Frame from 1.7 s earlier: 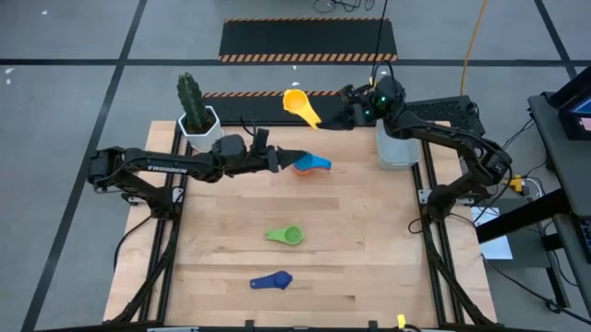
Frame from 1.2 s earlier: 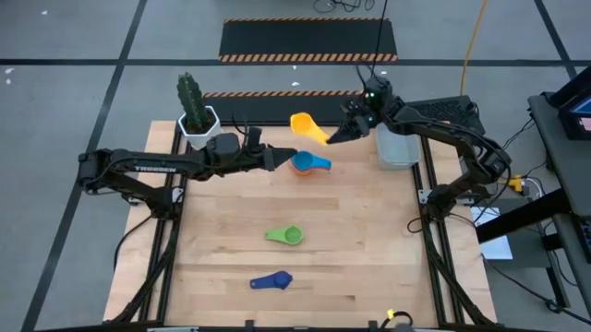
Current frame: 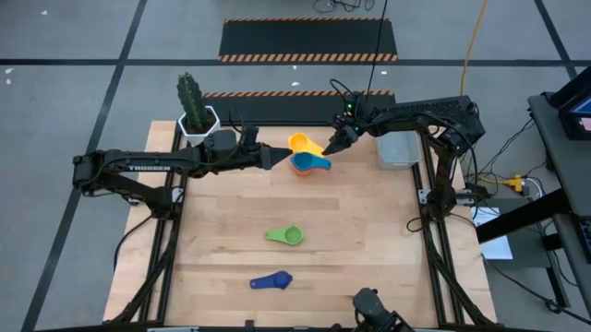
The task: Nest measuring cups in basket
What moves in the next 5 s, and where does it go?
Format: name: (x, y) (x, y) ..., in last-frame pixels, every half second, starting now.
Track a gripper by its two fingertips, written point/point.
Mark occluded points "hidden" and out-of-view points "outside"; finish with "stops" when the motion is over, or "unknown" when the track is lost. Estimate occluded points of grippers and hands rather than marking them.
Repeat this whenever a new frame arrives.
yellow measuring cup: (305, 145) (306, 150) (307, 155) (308, 160) stops
robot's left gripper: (289, 150)/(292, 151) (289, 150)/(292, 151) (289, 150)/(292, 151) (289, 150)/(292, 151) (289, 150)/(292, 151) (290, 150)/(293, 152) (291, 155)/(293, 156) (292, 160)/(294, 163) (292, 160)/(294, 163) (293, 174)/(295, 177) (282, 209)/(285, 215)
robot's right gripper: (323, 153)/(323, 154) (329, 167)/(329, 167) (324, 167)/(324, 167) (324, 167)/(324, 167) (323, 156)/(323, 156) (326, 152)/(328, 149) (325, 141)/(329, 138) (326, 151)/(327, 150) (325, 161)/(325, 161) (328, 158)/(328, 157) (331, 160)/(331, 160)

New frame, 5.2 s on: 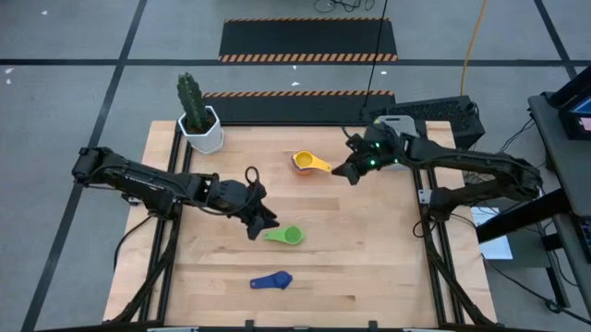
green measuring cup: (286, 235) (286, 235) (286, 235) (286, 235) (286, 235) (286, 237) (291, 225) (294, 181) (283, 129) (283, 110) (295, 106)
robot's left gripper: (277, 216)/(279, 224) (271, 210)/(275, 225) (274, 214)/(276, 230) (279, 223)/(275, 242) (279, 229)/(277, 245) (283, 237)/(282, 245) (284, 239)/(284, 240) (297, 186)/(297, 186) (291, 128)/(292, 128) (294, 106)/(294, 106) (306, 104)/(306, 104)
robot's right gripper: (332, 171)/(332, 171) (326, 180)/(326, 180) (326, 182)/(326, 182) (326, 187)/(326, 187) (326, 191)/(326, 190) (326, 195)/(326, 195) (326, 195)/(326, 195) (323, 170)/(323, 170) (329, 134)/(329, 134) (311, 137)/(309, 137) (316, 131)/(312, 130)

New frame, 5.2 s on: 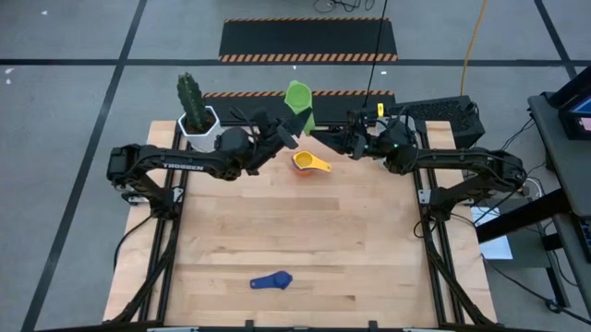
green measuring cup: (300, 104) (299, 104) (298, 104) (300, 105) (302, 103) (307, 103) (309, 124) (304, 140) (308, 149) (309, 154) (309, 157)
robot's left gripper: (311, 109)/(311, 109) (304, 100)/(304, 100) (310, 109)/(310, 109) (311, 110)/(311, 110) (312, 114)/(314, 116) (300, 142)/(305, 146) (286, 163)/(291, 166) (285, 164)/(289, 168) (281, 167)/(286, 171) (281, 164)/(285, 168) (281, 162)/(285, 165)
robot's right gripper: (315, 132)/(311, 130) (313, 134)/(310, 132) (313, 132)/(310, 130) (313, 131)/(312, 130) (317, 123)/(317, 123) (324, 121)/(324, 121) (330, 136)/(330, 136) (322, 146)/(322, 146) (324, 150)/(324, 151) (326, 160)/(326, 160) (324, 162)/(324, 162)

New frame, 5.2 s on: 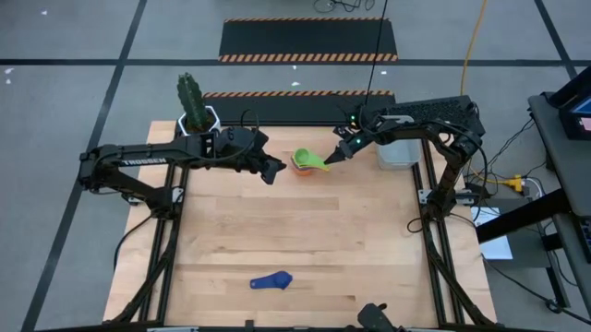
dark blue measuring cup: (273, 280) (273, 280) (273, 280) (273, 280) (273, 280) (274, 280) (274, 280) (275, 280) (283, 280) (295, 250) (296, 182)
robot's left gripper: (281, 162)/(285, 165) (281, 162)/(285, 166) (273, 175)/(278, 180) (259, 209)/(263, 216) (244, 244)/(244, 259) (247, 270)/(240, 284) (255, 274)/(246, 285) (263, 277)/(254, 285) (263, 284)/(262, 284) (279, 259)/(279, 260) (283, 198)/(283, 198)
robot's right gripper: (324, 162)/(324, 162) (323, 160)/(324, 160) (324, 151)/(326, 149) (324, 145)/(326, 143) (318, 161)/(319, 158) (314, 186)/(315, 182) (314, 188)/(315, 185) (313, 192)/(315, 188) (313, 192)/(314, 189) (313, 188)/(314, 185) (324, 157)/(323, 153)

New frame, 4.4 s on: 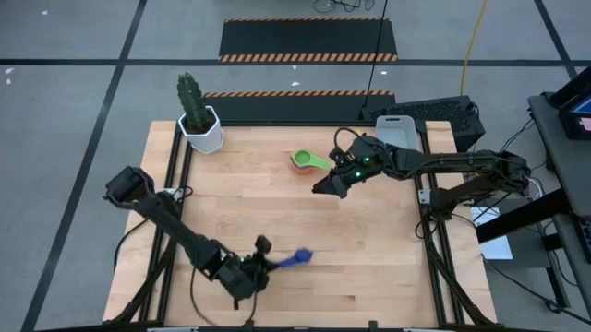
dark blue measuring cup: (295, 259) (295, 191) (296, 120) (314, 104) (331, 102) (335, 102) (335, 112) (328, 147) (319, 181) stops
robot's left gripper: (278, 267)/(278, 267) (282, 208)/(282, 209) (287, 137)/(287, 137) (300, 123)/(300, 123) (320, 124)/(320, 124) (323, 126)/(324, 128) (314, 137)/(318, 143) (299, 138)/(302, 139) (304, 151)/(308, 150) (311, 166)/(315, 166) (316, 162)/(317, 162)
robot's right gripper: (312, 190)/(314, 187) (321, 160)/(321, 157) (330, 141)/(328, 137) (318, 124)/(313, 123) (322, 118)/(316, 116) (325, 109)/(325, 109) (325, 116)/(325, 116) (321, 164)/(321, 164) (316, 197)/(316, 197) stops

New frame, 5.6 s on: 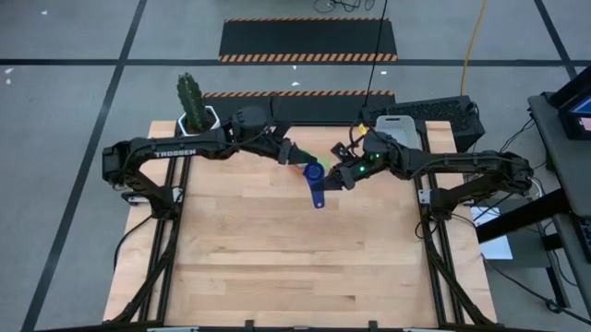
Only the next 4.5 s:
dark blue measuring cup: (315, 182) (308, 154) (306, 114) (311, 92) (317, 90) (321, 92) (320, 98) (314, 125) (308, 144) (311, 153)
robot's left gripper: (315, 160)/(315, 160) (305, 134)/(305, 134) (295, 92)/(295, 92) (295, 77)/(295, 77) (300, 77)/(300, 77) (302, 79)/(302, 79) (300, 81)/(301, 80) (282, 85)/(290, 86) (286, 98)/(293, 100) (289, 108)/(297, 110)
robot's right gripper: (313, 189)/(313, 188) (315, 172)/(314, 171) (322, 146)/(321, 145) (330, 115)/(329, 113) (338, 101)/(336, 98) (337, 103)/(336, 102) (338, 101)/(338, 101) (330, 127)/(330, 127) (317, 145)/(317, 145) (318, 149)/(318, 149)

